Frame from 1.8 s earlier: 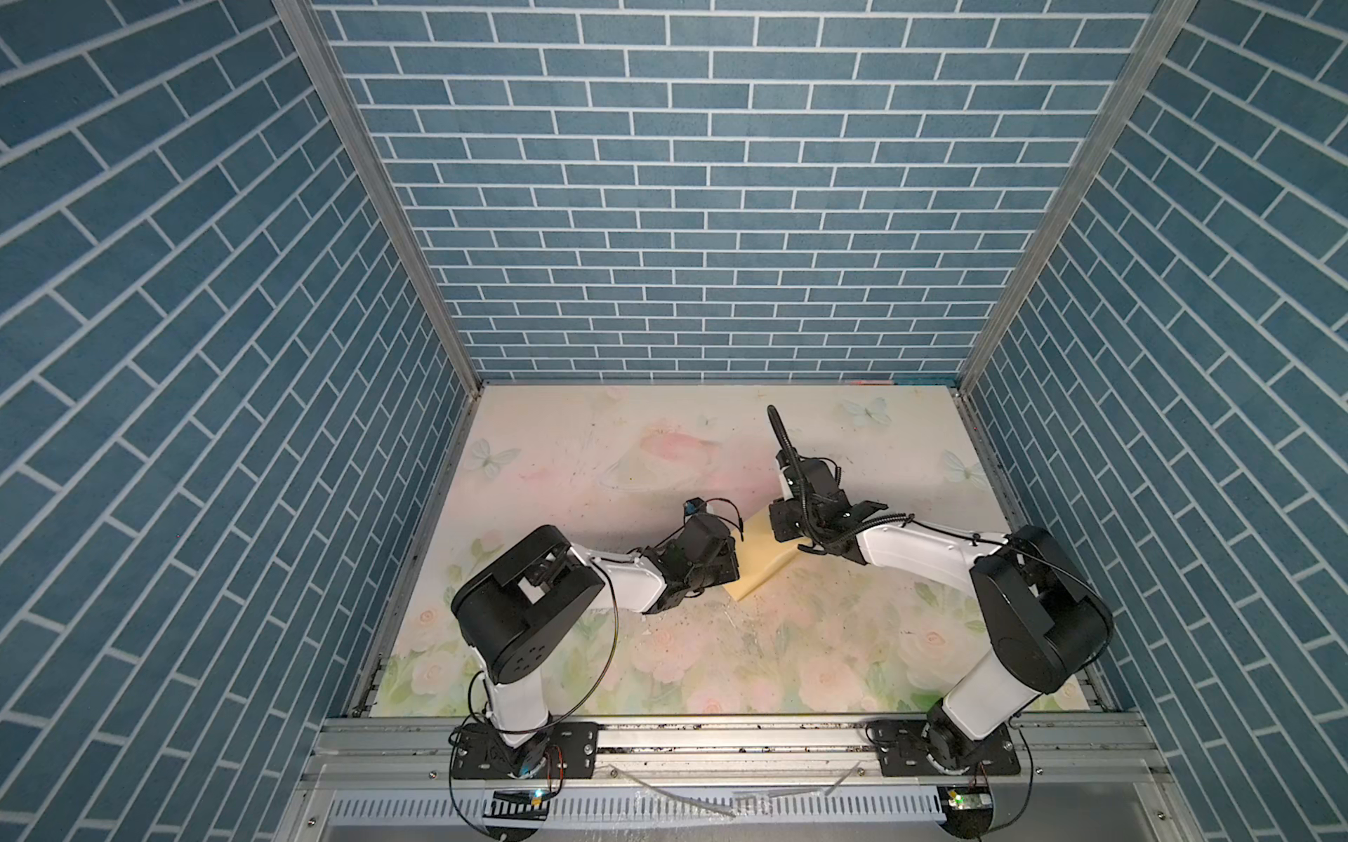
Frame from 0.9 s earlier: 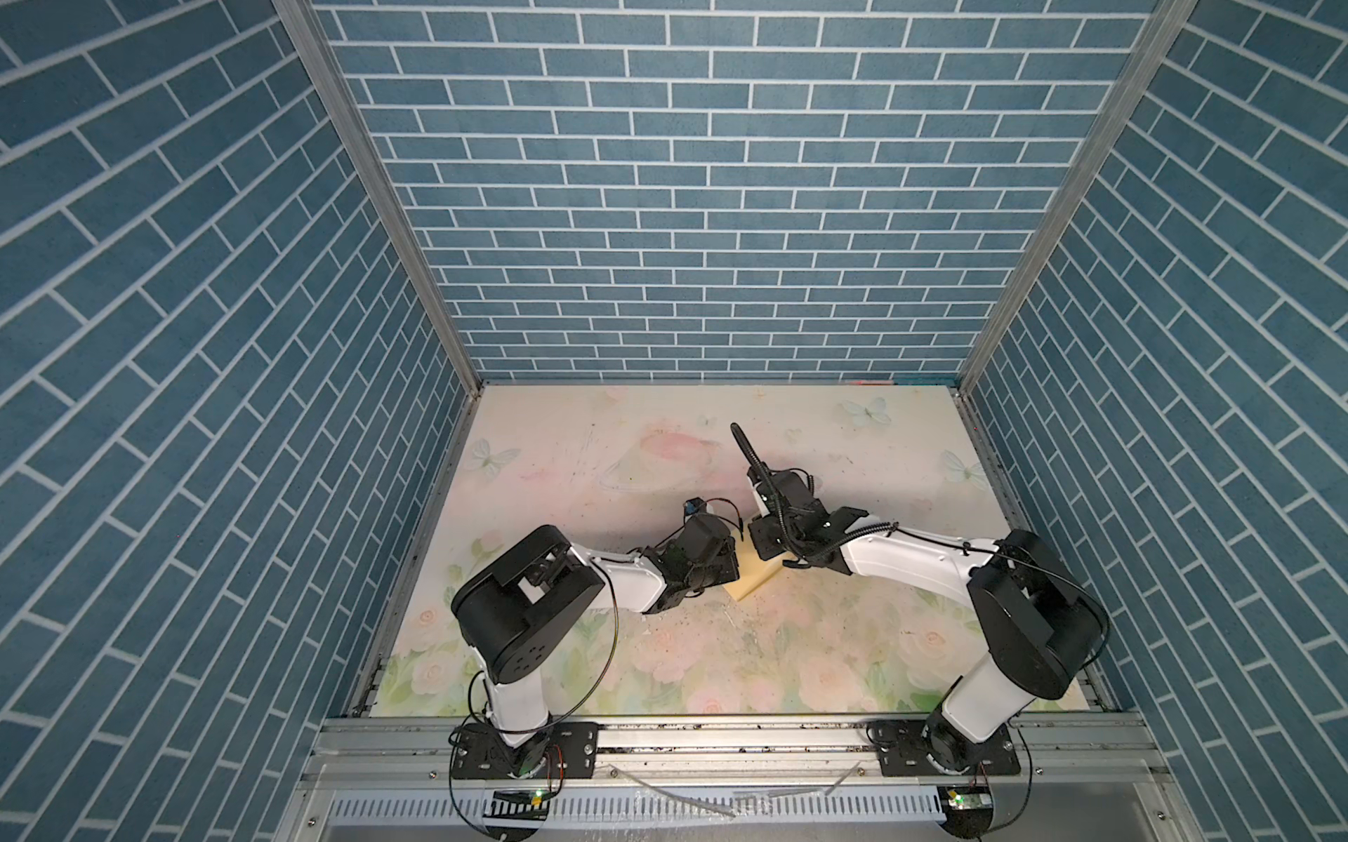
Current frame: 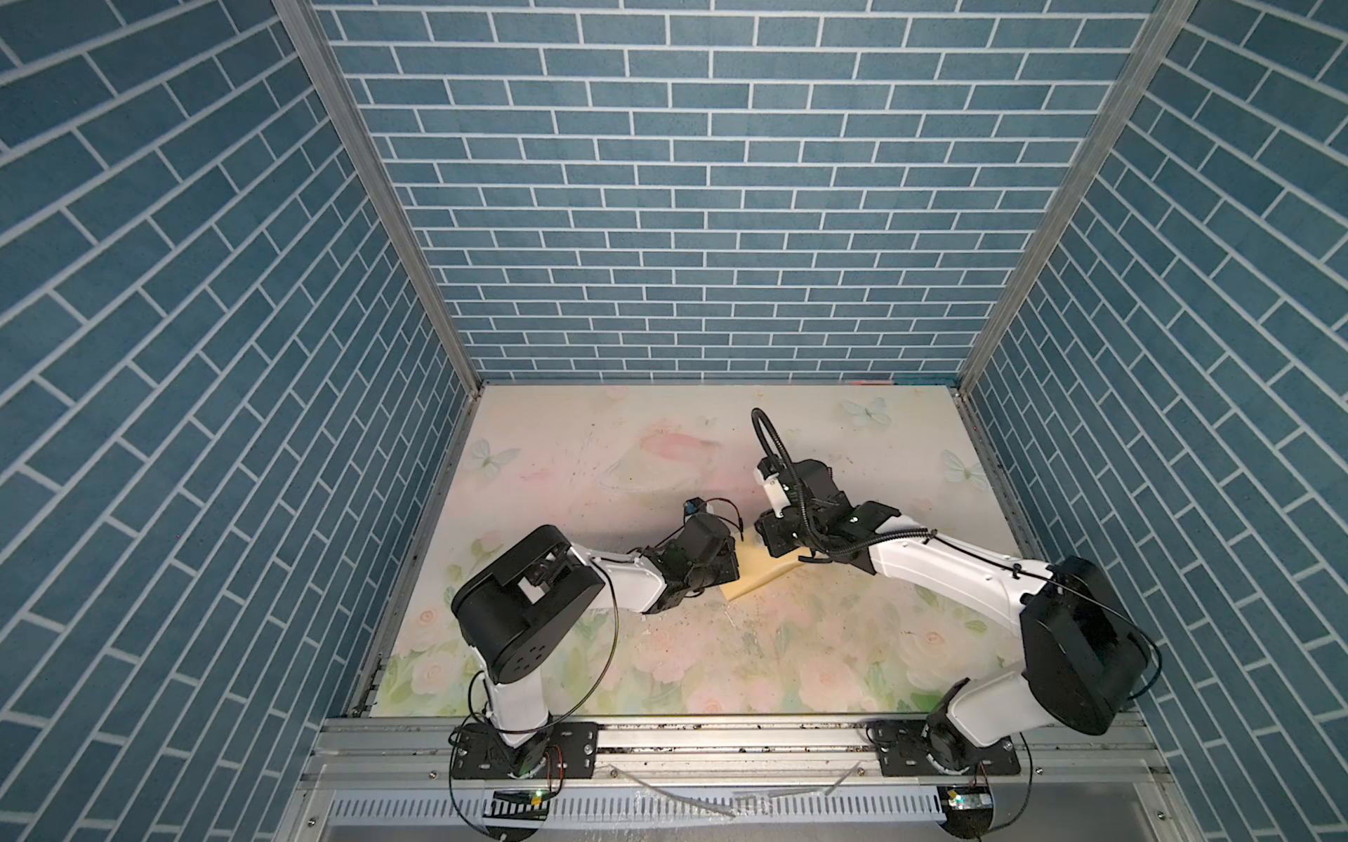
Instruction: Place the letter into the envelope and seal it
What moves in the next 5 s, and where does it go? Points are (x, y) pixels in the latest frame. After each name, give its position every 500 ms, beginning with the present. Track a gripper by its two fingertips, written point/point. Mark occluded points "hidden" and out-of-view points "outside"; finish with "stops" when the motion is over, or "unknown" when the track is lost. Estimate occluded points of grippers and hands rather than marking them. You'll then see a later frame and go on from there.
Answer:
white glue stick: hidden hidden hidden hidden hidden (800, 495) (804, 474) (787, 461) (765, 450) (747, 464) (731, 492)
robot's left gripper: (730, 561)/(730, 561) (730, 561)/(731, 561) (730, 560)/(731, 560) (731, 560)/(731, 560) (731, 560)/(731, 560) (731, 560)/(732, 559) (725, 526)/(738, 522) (729, 469)/(746, 438) (756, 463)/(756, 431) (750, 445)/(748, 432) (732, 447)/(733, 437)
robot's right gripper: (756, 526)/(767, 522) (755, 539)/(765, 535) (760, 533)/(771, 529) (776, 522)/(788, 519) (787, 515)/(798, 512) (798, 485)/(810, 484) (806, 466)/(817, 465) (800, 433)/(809, 431) (757, 442)/(766, 437) (753, 447)/(762, 441) (742, 461)/(770, 442)

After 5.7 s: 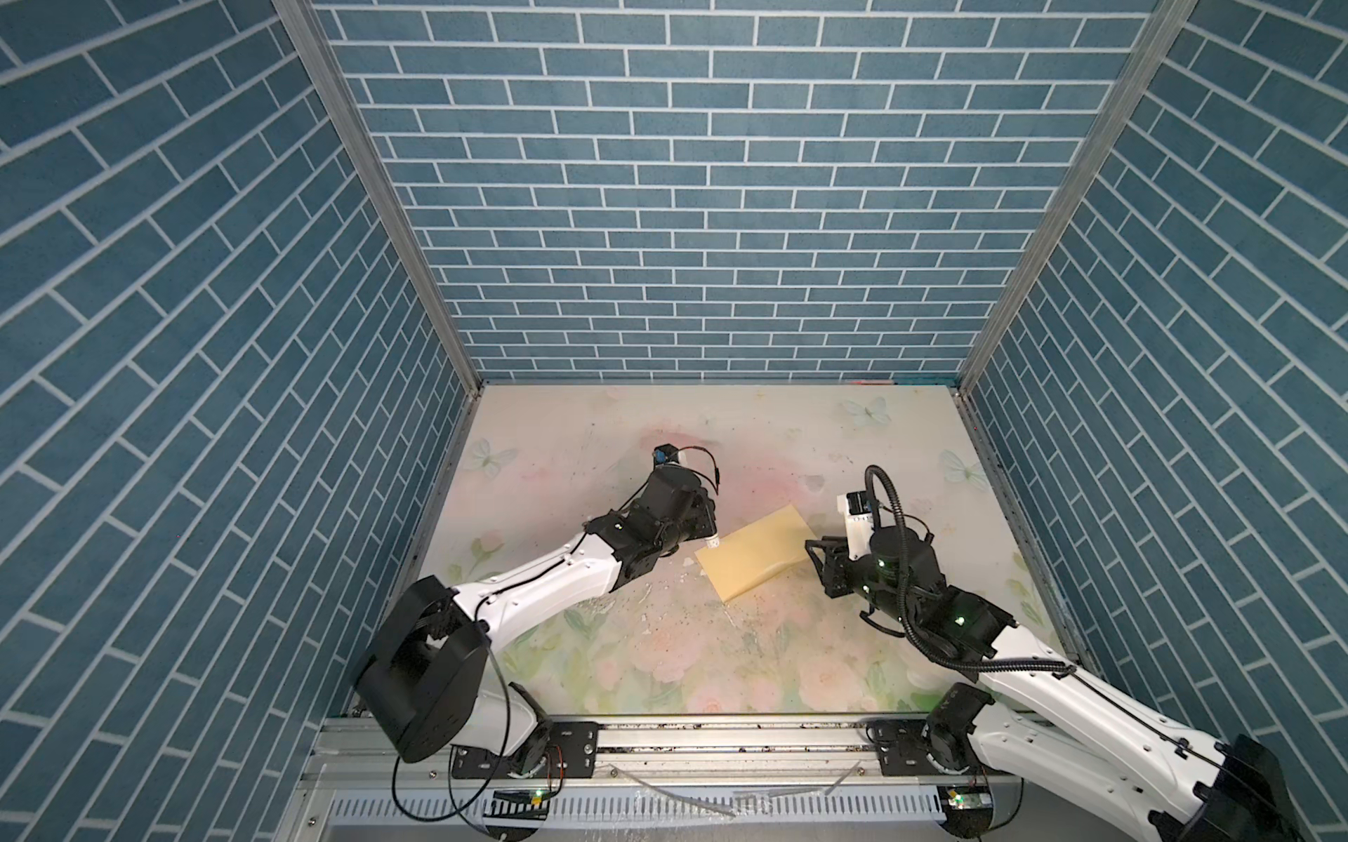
yellow envelope: (760, 554) (760, 554) (757, 553) (747, 551) (737, 549) (730, 551) stops
robot's right gripper: (806, 545)/(821, 542) (801, 571)/(811, 571) (811, 576)/(818, 577) (795, 551)/(802, 552) (756, 520)/(762, 520) (745, 523)/(751, 523) (731, 528)/(737, 528) (723, 536)/(725, 536) (721, 541)/(722, 541) (730, 552)/(731, 552) (718, 543)/(719, 543)

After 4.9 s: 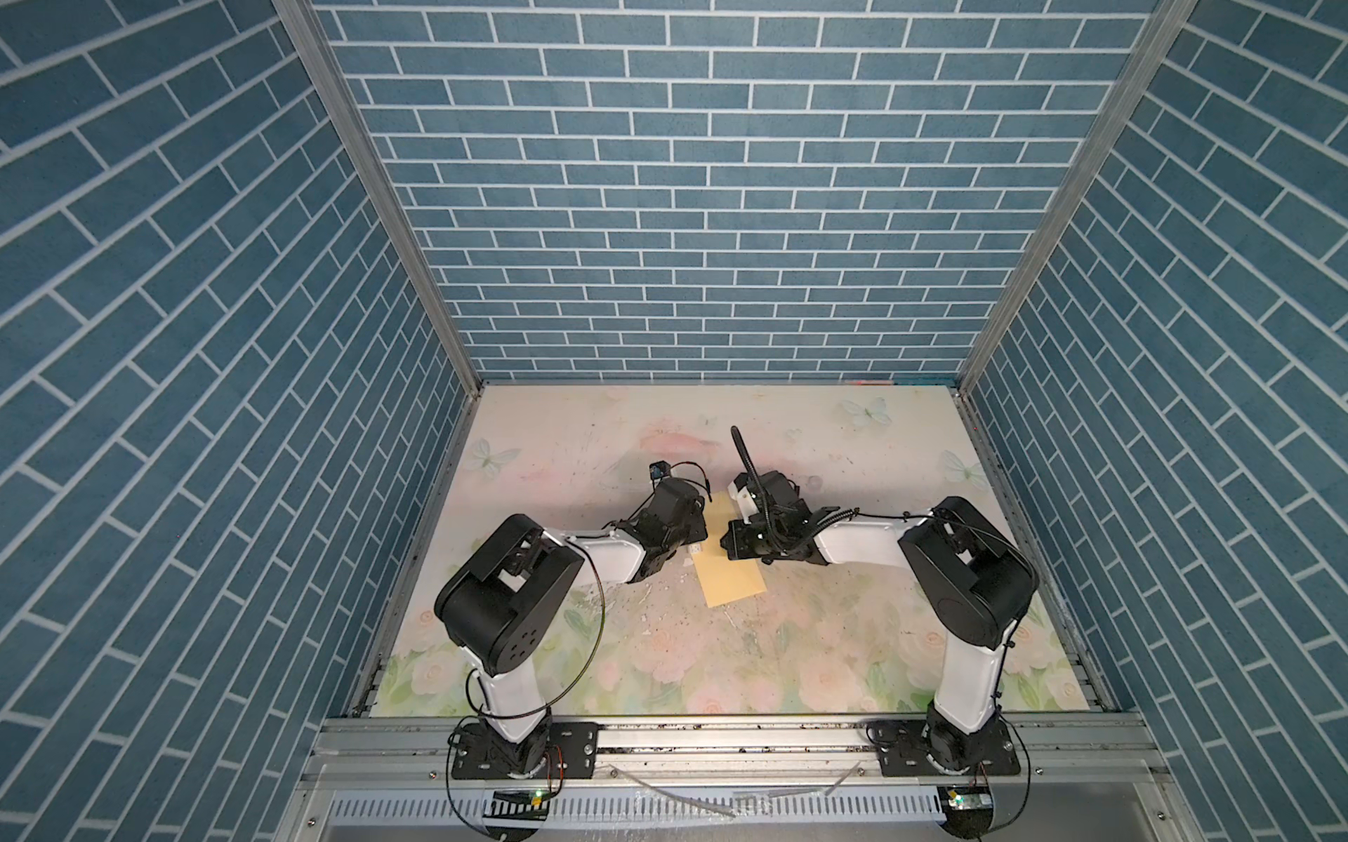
white glue stick: (695, 543) (695, 543) (695, 543) (695, 543) (695, 543) (695, 543) (696, 522) (700, 496) (707, 484) (712, 476) (714, 471)
robot's left gripper: (687, 517)/(698, 514) (687, 517)/(698, 514) (687, 517)/(698, 514) (687, 517)/(698, 514) (687, 517)/(698, 514) (686, 517)/(698, 514) (687, 499)/(699, 496) (693, 471)/(704, 469) (703, 463)/(714, 461) (709, 457)/(718, 455) (714, 453)/(722, 452)
robot's right gripper: (721, 545)/(722, 545) (717, 543)/(718, 542) (733, 558)/(734, 558) (726, 550)/(727, 550) (715, 542)/(716, 542) (731, 557)/(732, 557) (731, 512)/(735, 511) (745, 503)/(776, 492) (735, 504)/(758, 490) (726, 507)/(738, 495) (715, 498)/(722, 491)

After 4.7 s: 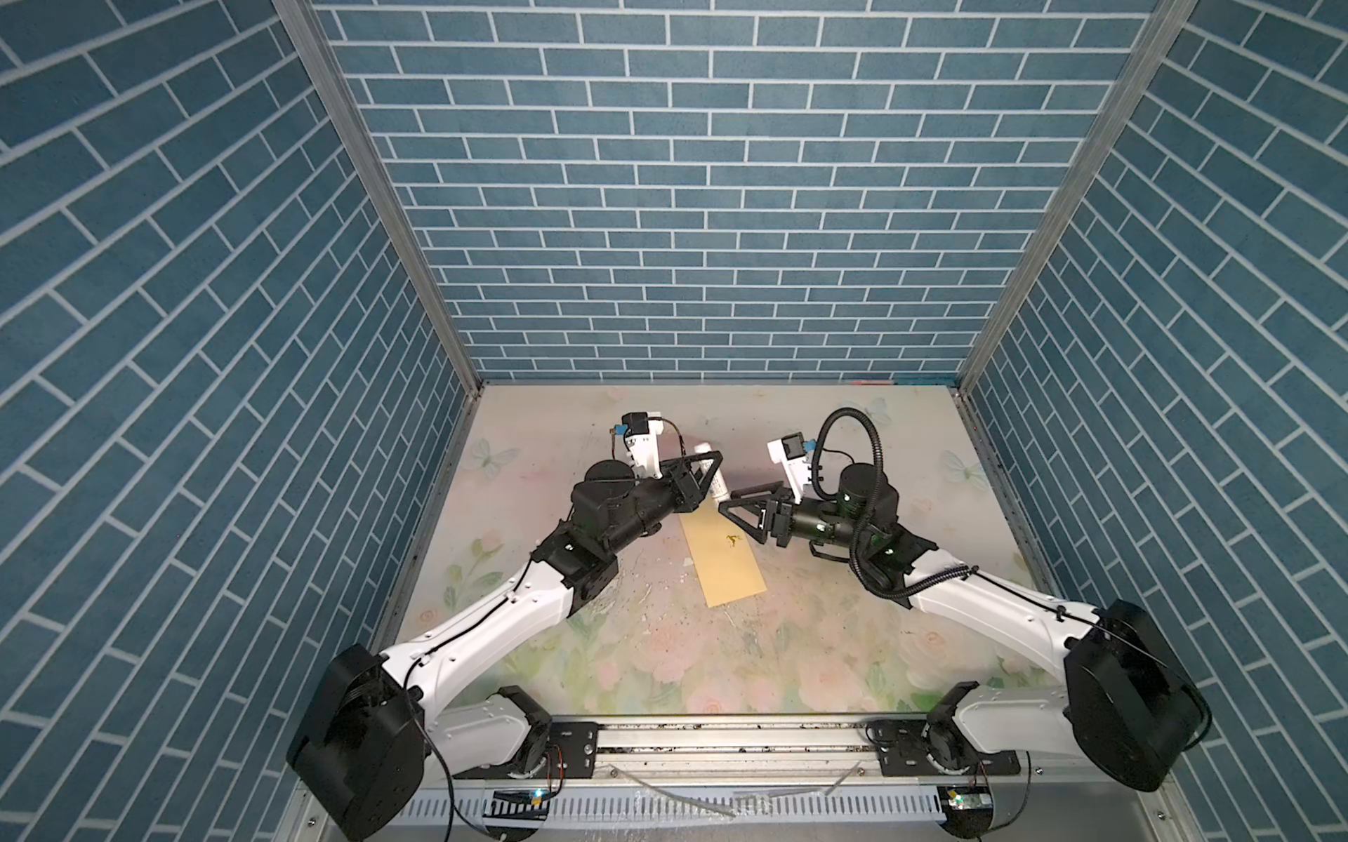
robot's right gripper: (720, 506)/(731, 497) (714, 493)/(718, 489) (714, 493)/(717, 490) (714, 494)/(716, 490) (714, 491)/(717, 488) (714, 491)/(718, 486) (715, 489)/(718, 485) (713, 493)/(720, 488) (702, 485)/(714, 477) (721, 489)/(746, 472) (708, 504)/(717, 494)

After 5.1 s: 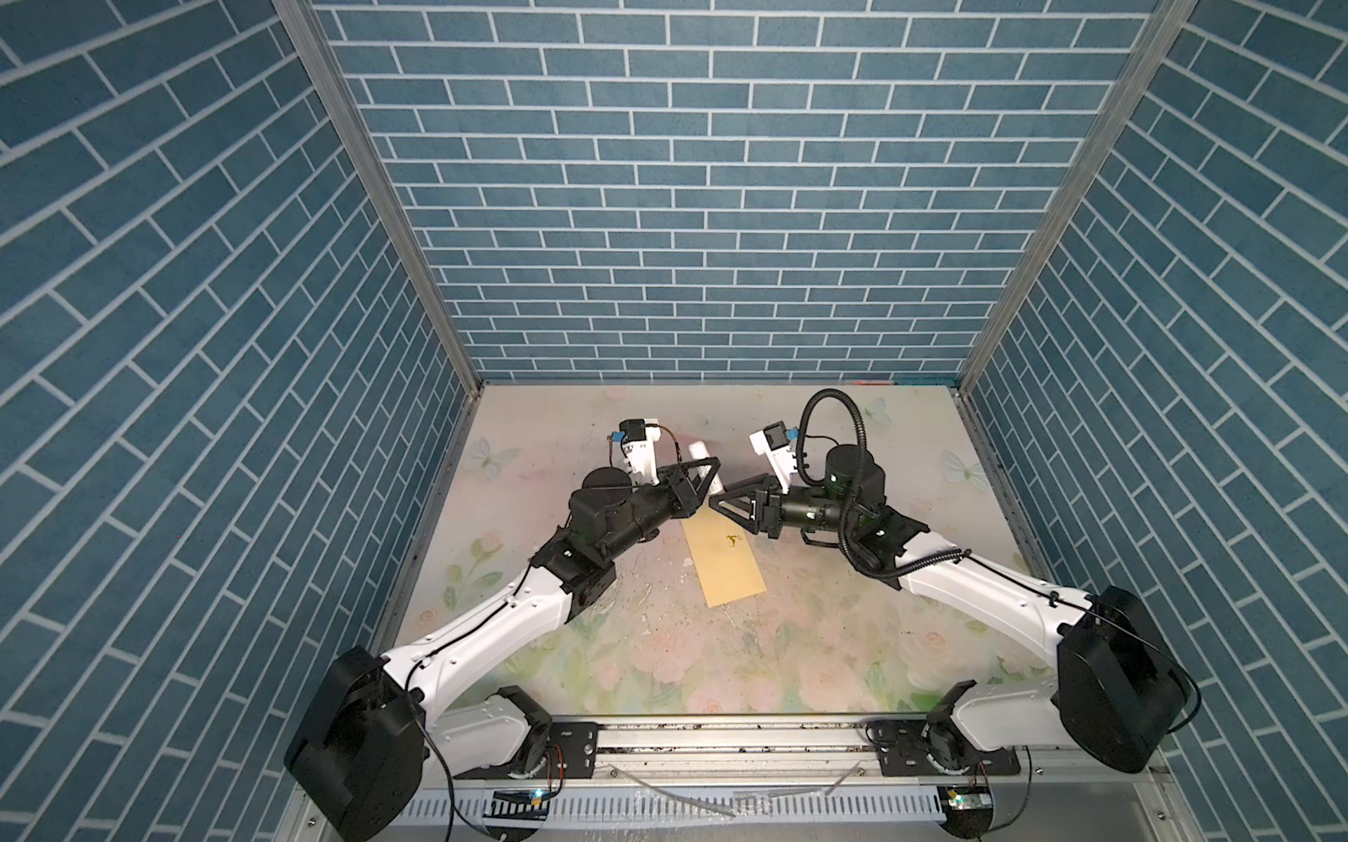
robot's right gripper: (709, 502)/(715, 494) (713, 497)/(718, 493) (704, 483)/(715, 476) (709, 487)/(737, 466) (713, 504)/(724, 492) (711, 498)/(716, 492) (713, 496)/(718, 491) (711, 484)/(723, 476) (719, 491)/(746, 472) (723, 510)/(736, 492) (718, 496)/(725, 486)

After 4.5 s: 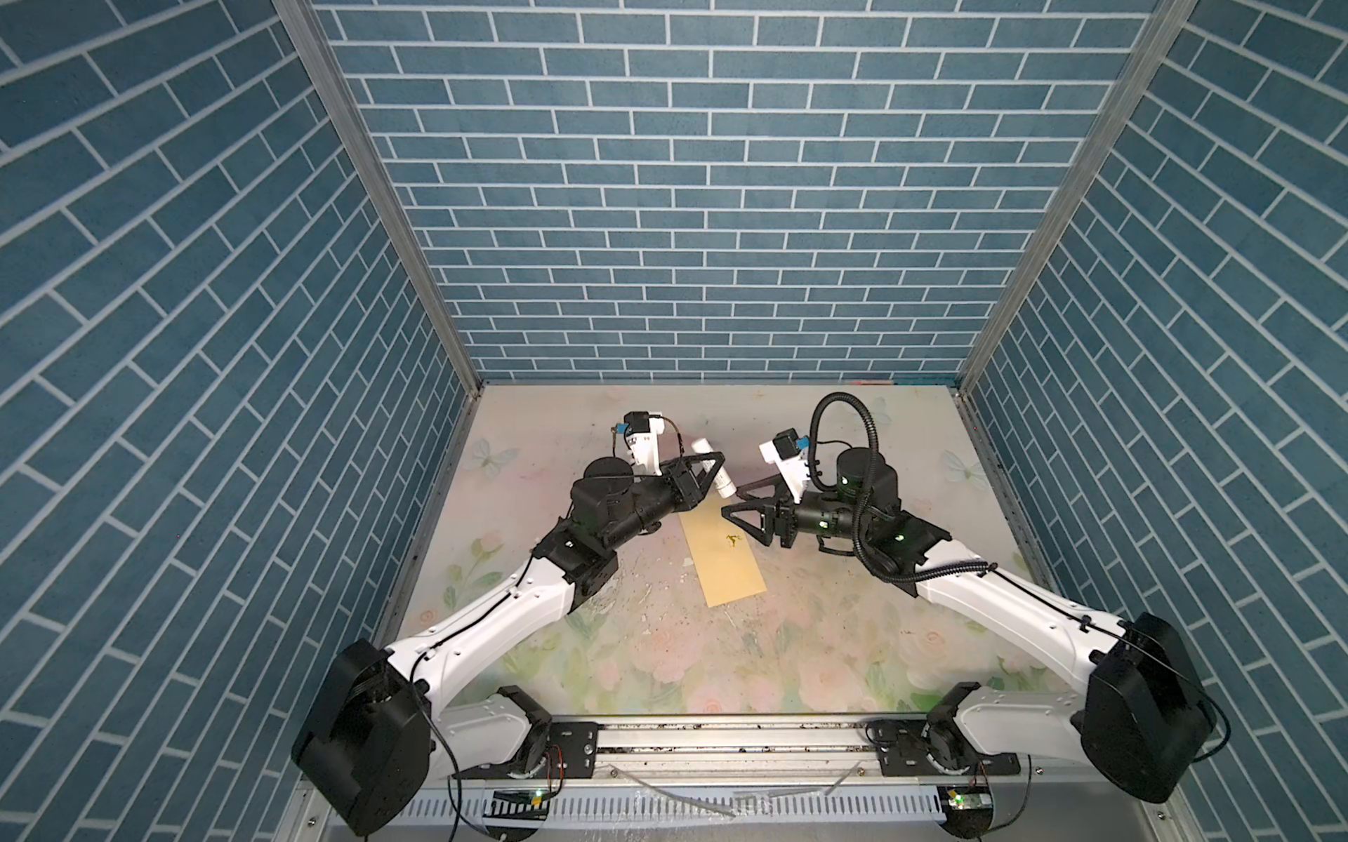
robot's right gripper: (723, 510)/(736, 492) (718, 496)/(725, 486) (719, 491)/(723, 486) (707, 481)/(719, 473) (713, 487)/(739, 468) (724, 497)/(736, 483) (719, 493)/(722, 488) (715, 491)/(721, 485) (707, 472)/(718, 465) (720, 487)/(743, 467) (722, 487)/(729, 477)

